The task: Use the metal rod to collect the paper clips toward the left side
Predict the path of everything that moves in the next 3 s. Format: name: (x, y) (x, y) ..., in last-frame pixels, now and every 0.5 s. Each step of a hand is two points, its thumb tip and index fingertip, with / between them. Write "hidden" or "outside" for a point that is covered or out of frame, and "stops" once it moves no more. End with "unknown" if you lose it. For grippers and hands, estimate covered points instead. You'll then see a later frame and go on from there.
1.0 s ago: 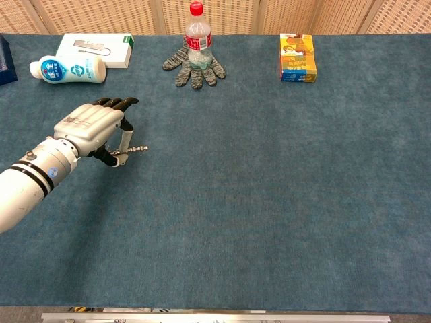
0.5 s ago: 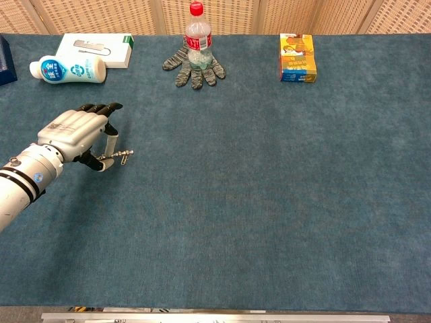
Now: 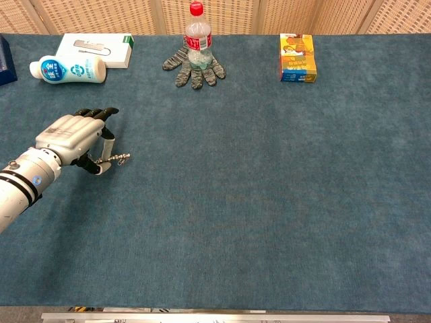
beaded metal rod: (112, 158) (101, 158) (76, 164) (53, 174) (48, 178) stops
silver paper clip: (121, 161) (111, 160) (87, 167) (68, 180) (62, 183) stops
silver paper clip: (123, 161) (114, 163) (90, 170) (67, 188) (61, 190) stops
silver paper clip: (91, 157) (78, 159) (51, 167) (31, 167) (30, 172) stops
white robot hand: (108, 165)/(105, 159) (97, 165)/(93, 159) (72, 172)/(68, 166) (43, 177)/(43, 168) (21, 168)/(27, 133) outside outside

